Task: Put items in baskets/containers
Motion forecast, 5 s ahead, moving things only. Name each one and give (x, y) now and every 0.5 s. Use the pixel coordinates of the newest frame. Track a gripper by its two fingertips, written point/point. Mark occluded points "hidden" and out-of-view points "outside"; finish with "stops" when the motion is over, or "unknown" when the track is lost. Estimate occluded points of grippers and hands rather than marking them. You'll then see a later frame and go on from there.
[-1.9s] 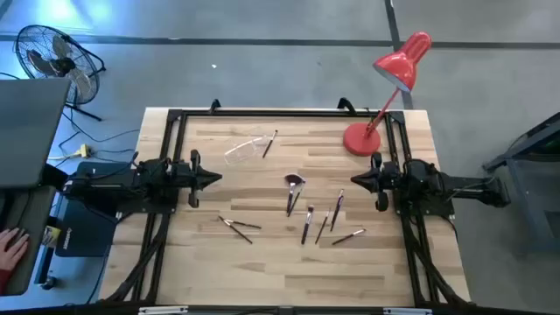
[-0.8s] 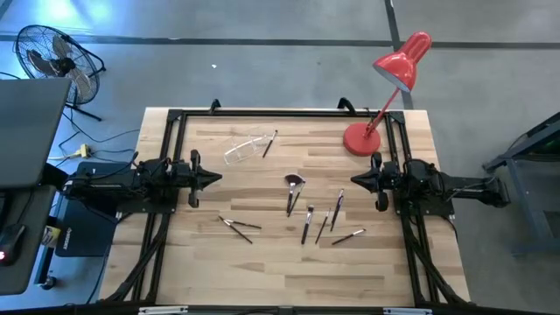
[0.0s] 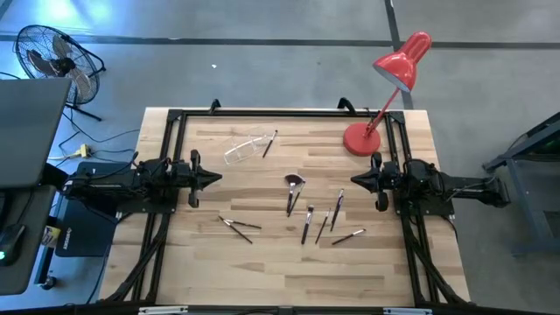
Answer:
robot's left gripper: (223, 178)/(223, 178) (223, 178)/(223, 178) (223, 176)/(223, 176) (210, 149)/(210, 149) (233, 142)/(233, 142) (263, 163)/(263, 163) (267, 198)/(267, 198) (257, 212)/(259, 213) (240, 220)/(246, 226) (223, 219)/(224, 227) (216, 213)/(215, 221)
robot's right gripper: (351, 180)/(351, 180) (351, 180)/(351, 180) (351, 180)/(351, 180) (351, 180)/(351, 180) (351, 180)/(351, 180) (351, 180)/(351, 180) (351, 180)/(351, 180) (351, 180)/(351, 180) (352, 179)/(352, 179) (341, 182)/(341, 182) (324, 191)/(324, 191)

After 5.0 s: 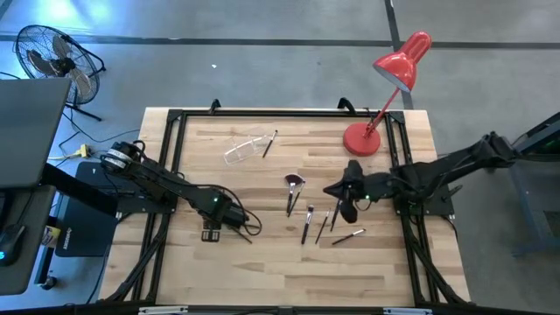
thin black makeup brush: (235, 229) (235, 229) (235, 229) (237, 228) (246, 223) (271, 201) (288, 185) (290, 180) stops
small black makeup brush: (243, 224) (243, 224) (243, 224) (247, 213) (261, 190) (277, 175) (282, 171) stops
robot's left gripper: (216, 213)/(215, 221) (225, 215)/(223, 222) (224, 217)/(222, 224) (220, 223)/(220, 223) (226, 225)/(226, 225) (247, 211)/(247, 211) (273, 199)/(273, 199) (275, 196)/(275, 196) stops
robot's right gripper: (324, 193)/(324, 192) (320, 206)/(320, 206) (319, 207)/(319, 207) (318, 202)/(318, 202) (320, 202)/(320, 202) (311, 206)/(312, 201) (302, 196)/(302, 187) (289, 192)/(287, 187) (288, 187)/(285, 182) (288, 185)/(287, 184) (288, 182)/(288, 182)

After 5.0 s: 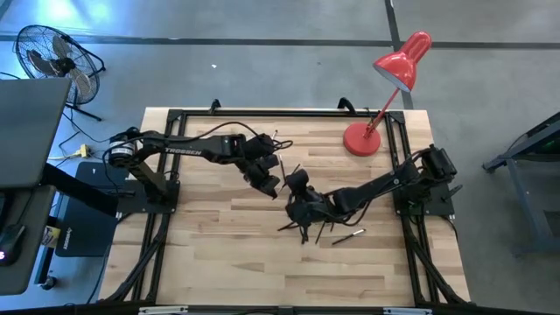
thin black makeup brush: (289, 178) (287, 177) (289, 177) (290, 179) (289, 180) (288, 181) (288, 182) (282, 178) (273, 169) (275, 144) (266, 124)
robot's left gripper: (277, 196)/(277, 196) (276, 196)/(277, 196) (276, 197)/(276, 197) (275, 199)/(275, 199) (275, 200)/(275, 200) (276, 198)/(276, 198) (280, 191)/(281, 193) (263, 161)/(264, 165) (239, 169)/(241, 174) (228, 169)/(230, 172) (223, 155)/(226, 159)
robot's right gripper: (288, 182)/(288, 182) (288, 180)/(288, 180) (289, 181)/(287, 177) (286, 186)/(283, 183) (284, 185)/(283, 184) (283, 185)/(283, 184) (285, 183)/(285, 182) (292, 191)/(292, 190) (281, 188)/(282, 187) (267, 144)/(267, 143) (259, 122)/(259, 122)

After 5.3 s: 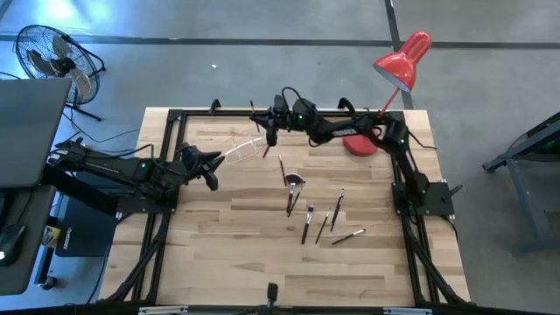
thin black makeup brush: (255, 116) (254, 124) (253, 131) stops
robot's left gripper: (222, 152)/(225, 156) (222, 152)/(225, 155) (222, 151)/(225, 155) (222, 151)/(225, 155) (222, 152)/(225, 155) (225, 156)/(230, 164) (232, 166)/(237, 174) (250, 177)/(255, 185) (276, 183)/(284, 189) (295, 186)/(303, 190) (291, 183)/(300, 187)
robot's right gripper: (250, 118)/(250, 117) (247, 121)/(248, 120) (247, 122)/(248, 120) (247, 121)/(248, 119) (247, 121)/(247, 119) (271, 142)/(271, 142) (312, 166)/(312, 166) (329, 188)/(329, 188) (345, 185)/(345, 185) stops

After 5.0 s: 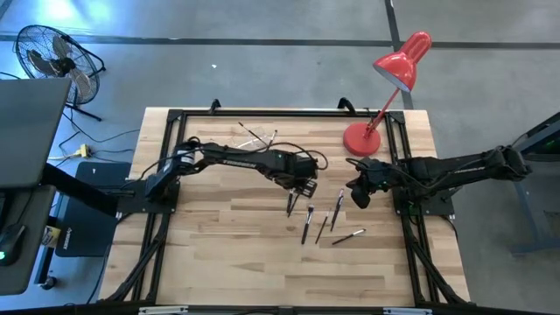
fan-shaped makeup brush: (292, 191) (292, 191) (290, 192) (288, 193) (289, 193) (293, 189) (297, 179) (290, 169) (275, 159) (253, 142) (237, 128)
robot's left gripper: (291, 183)/(300, 187) (290, 182)/(298, 186) (290, 182)/(298, 186) (289, 187)/(298, 190) (291, 188)/(294, 189) (294, 185)/(296, 186) (311, 168)/(313, 170) (303, 161)/(304, 162) (288, 152)/(288, 154) (262, 134)/(263, 135) (242, 123)/(243, 124)
robot's right gripper: (346, 186)/(346, 186) (346, 186)/(346, 186) (346, 186)/(346, 186) (346, 186)/(346, 186) (346, 186)/(346, 186) (346, 186)/(346, 186) (346, 185)/(346, 184) (344, 182)/(344, 182) (341, 172)/(341, 172) (340, 164)/(340, 163) (341, 160)/(341, 160)

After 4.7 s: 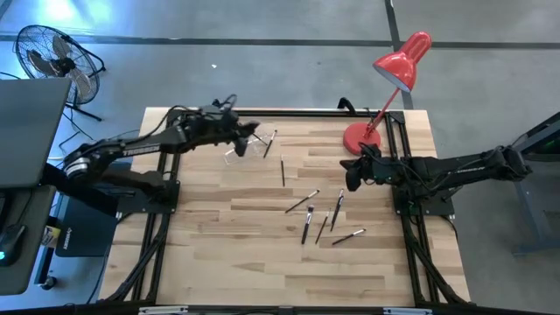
fan-shaped makeup brush: (245, 133) (231, 125) (225, 129) (224, 135) (228, 137) stops
robot's left gripper: (253, 128)/(254, 129) (236, 120)/(237, 121) (229, 123)/(230, 124) (227, 130)/(228, 131) (227, 130)/(229, 133) (227, 127)/(229, 129) (238, 121)/(238, 121) (255, 143)/(255, 144) (270, 168)/(270, 168) (276, 178)/(276, 179) (274, 174)/(279, 182)

